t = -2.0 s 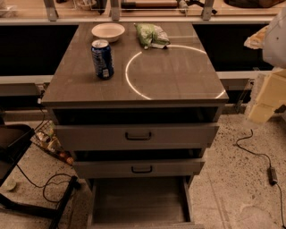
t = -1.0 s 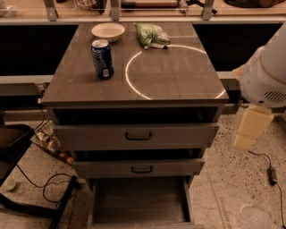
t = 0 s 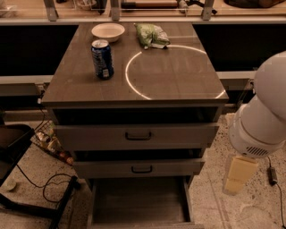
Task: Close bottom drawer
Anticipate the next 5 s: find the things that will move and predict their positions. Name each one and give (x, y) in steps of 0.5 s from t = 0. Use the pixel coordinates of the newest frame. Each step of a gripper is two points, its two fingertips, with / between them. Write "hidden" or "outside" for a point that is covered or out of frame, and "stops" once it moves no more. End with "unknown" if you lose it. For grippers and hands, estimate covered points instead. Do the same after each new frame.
robot gripper with yellow fingers: (226, 117)/(230, 192) (223, 135)/(225, 207) (216, 164)/(217, 222) (207, 190)/(209, 227) (202, 200)/(206, 227) (200, 204)/(205, 227) (199, 207)/(202, 227) (194, 212)/(197, 227) (190, 218)/(194, 227) outside outside

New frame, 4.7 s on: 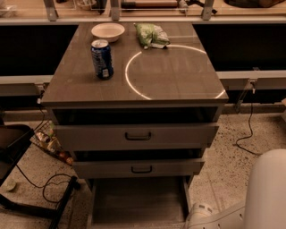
gray drawer with black handle: (141, 205) (141, 205) (141, 205) (141, 205) (141, 205) (141, 204) (141, 201) (141, 198) (140, 193) (140, 189) (140, 185)
robot gripper with yellow fingers: outside outside outside outside outside outside outside (169, 214)/(167, 227) (165, 207)/(164, 221) (163, 201)/(162, 216) (161, 196)/(160, 210)

